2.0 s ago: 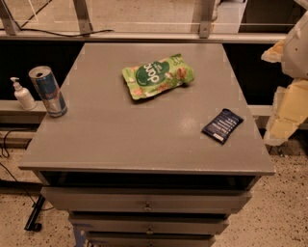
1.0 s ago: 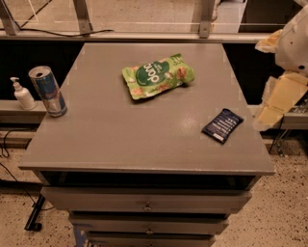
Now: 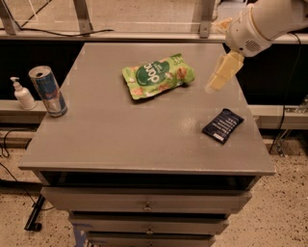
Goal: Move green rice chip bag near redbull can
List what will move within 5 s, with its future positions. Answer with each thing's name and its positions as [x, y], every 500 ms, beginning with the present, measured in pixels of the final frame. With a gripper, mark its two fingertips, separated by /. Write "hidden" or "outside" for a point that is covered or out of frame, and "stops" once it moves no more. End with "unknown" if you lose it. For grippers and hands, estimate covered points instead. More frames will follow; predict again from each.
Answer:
green rice chip bag: [158, 77] [158, 77] [158, 77] [158, 77] [158, 77] [158, 75] [159, 69] [147, 71] [135, 73] [128, 82] [117, 88]
robot gripper: [208, 91]/[213, 28] [204, 89]/[209, 27] [193, 84]/[203, 26] [182, 84]/[188, 36] [171, 88]/[174, 50] [170, 85]/[170, 60] [170, 76]/[171, 59] [159, 77]/[159, 59] [148, 78]/[147, 59] [145, 82]/[138, 61] [136, 86]/[126, 64]

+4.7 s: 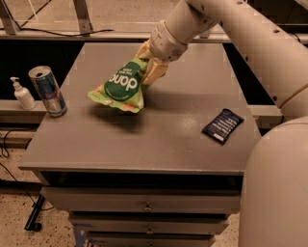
green rice chip bag: [126, 85] [112, 89] [98, 93] [91, 95] [84, 97] [87, 100] [90, 103] [89, 102] [85, 101] [80, 99] [79, 100]
redbull can: [49, 92] [49, 92] [49, 92] [45, 91] [41, 90] [41, 90] [41, 90] [41, 90] [41, 90] [40, 89] [38, 89]
robot gripper: [144, 84]/[135, 62] [132, 87]/[121, 65] [120, 89]/[107, 68] [114, 92]/[103, 70] [107, 95]/[98, 73] [110, 97]/[99, 75] [113, 99]/[101, 77] [111, 99]/[100, 77] [109, 97]/[97, 75] [104, 96]/[94, 74] [103, 97]/[94, 75]

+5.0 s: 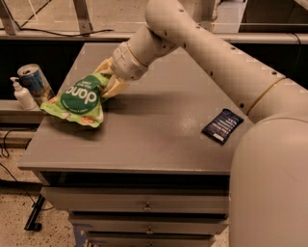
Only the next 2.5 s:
green rice chip bag: [79, 100] [81, 101] [85, 102] [89, 103] stops
robot gripper: [103, 97]/[94, 75] [106, 99]/[96, 77] [118, 107]/[99, 75] [134, 113]/[105, 70] [146, 110]/[117, 60] [157, 106]/[130, 50]

